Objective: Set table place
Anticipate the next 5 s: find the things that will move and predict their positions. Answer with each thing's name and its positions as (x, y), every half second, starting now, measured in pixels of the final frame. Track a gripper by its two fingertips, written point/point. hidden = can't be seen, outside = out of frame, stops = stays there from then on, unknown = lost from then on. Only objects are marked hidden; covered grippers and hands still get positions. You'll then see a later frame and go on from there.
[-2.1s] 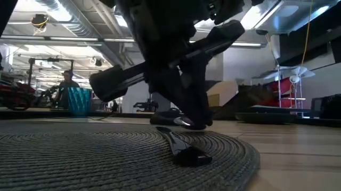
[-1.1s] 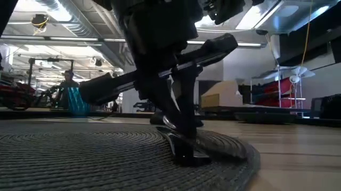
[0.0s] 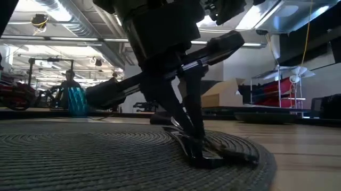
metal spoon: (215, 143) (216, 142) (222, 140) (230, 137) (224, 134) (220, 133) stops
metal table knife: (193, 148) (195, 147) (202, 145) (207, 144) (202, 142) (199, 141) stops
left gripper: (196, 140)/(202, 138) (198, 139)/(212, 133) (200, 136)/(218, 129) (204, 132)/(221, 124) (198, 126)/(214, 119) (199, 74)/(212, 66) (174, 36)/(181, 31) (146, 42)/(150, 39) (128, 60)/(132, 57) (114, 74)/(117, 71) (103, 84)/(105, 81)
right gripper: outside outside outside outside outside outside outside (234, 8)/(236, 6) (236, 22)/(239, 20) (237, 36)/(239, 34) (236, 44)/(238, 42)

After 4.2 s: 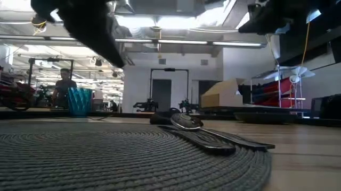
metal fork: (83, 118) (83, 118) (83, 118) (83, 118) (83, 118) (83, 118) (83, 118) (81, 118) (93, 108) (135, 104) (169, 102)
left gripper: (120, 67)/(124, 65) (109, 78)/(112, 75) (98, 88)/(101, 86) (87, 98)/(90, 96) (86, 105)/(89, 103) (85, 112)/(88, 110) (84, 117)/(88, 115) (82, 120)/(85, 119) (94, 107)/(96, 107) (134, 99)/(137, 98) (166, 93)/(168, 92)
right gripper: (238, 31)/(240, 29) (237, 39)/(239, 37) (235, 47)/(237, 45) (234, 55)/(235, 53) (235, 57)/(236, 55) (236, 58)/(237, 56) (236, 59)/(238, 57) (236, 59)/(238, 57) (236, 59)/(238, 57) (237, 57)/(239, 55) (238, 55)/(240, 53)

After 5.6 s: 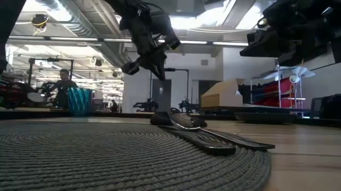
metal fork: (168, 115) (154, 119) (154, 119) (154, 119) (154, 119) (154, 119) (154, 119) (155, 118) (162, 114) (169, 112) (171, 114)
left gripper: (161, 81)/(165, 80) (150, 78)/(153, 76) (137, 89)/(140, 88) (137, 103)/(140, 102) (141, 110)/(146, 109) (142, 117)/(148, 117) (144, 121)/(149, 121) (147, 119)/(149, 119) (155, 110)/(157, 109) (163, 105)/(165, 104) (165, 109)/(168, 108)

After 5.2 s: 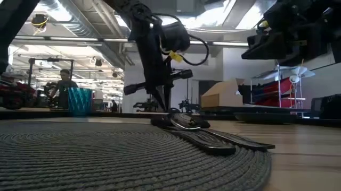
left gripper: (165, 111)/(168, 111) (162, 113)/(165, 113) (157, 116)/(159, 115) (161, 118)/(164, 118) (166, 118)/(168, 118) (168, 118)/(171, 117) (166, 116)/(169, 115) (160, 112)/(164, 111) (165, 107)/(168, 105) (182, 83)/(185, 82) (176, 85)/(179, 83)
right gripper: (241, 58)/(243, 56) (241, 58)/(243, 56) (241, 58)/(243, 56) (242, 59)/(244, 57) (242, 59)/(244, 57) (242, 59)/(244, 57) (242, 59)/(244, 57) (242, 59)/(244, 57) (239, 65)/(240, 63) stops

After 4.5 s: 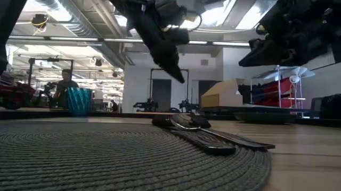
translucent blue cup: (80, 102) (80, 102) (80, 102) (80, 102) (80, 102) (80, 102) (80, 102) (85, 101) (114, 96) (145, 94) (164, 97)
left gripper: (182, 83)/(185, 82) (176, 85)/(179, 83) (170, 86)/(172, 84) (138, 80)/(141, 79) (109, 77)/(112, 76) (94, 81)/(96, 80) (83, 93)/(86, 91) (90, 96)/(93, 95) (116, 90)/(118, 89) (147, 87)/(149, 86) (165, 90)/(167, 89)

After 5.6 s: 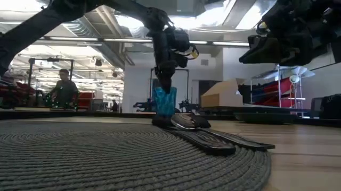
translucent blue cup: (165, 102) (172, 100) (177, 102) (175, 102) (172, 103) stops
left gripper: (167, 94)/(169, 93) (171, 91)/(174, 90) (173, 92)/(175, 91) (170, 91)/(172, 90) (168, 90)/(170, 89) (168, 89)/(170, 89) (169, 89)/(171, 88) (172, 82)/(174, 81) (170, 84)/(172, 82) (163, 94)/(165, 92) (164, 115)/(166, 112)
right gripper: (239, 61)/(240, 59) (239, 61)/(241, 59) (240, 62)/(241, 60) (240, 63)/(242, 61) (240, 63)/(242, 61) (240, 63)/(242, 61) (241, 63)/(242, 61) (241, 64)/(242, 62) (242, 65)/(243, 63) (243, 67)/(245, 65) (244, 68)/(245, 66)

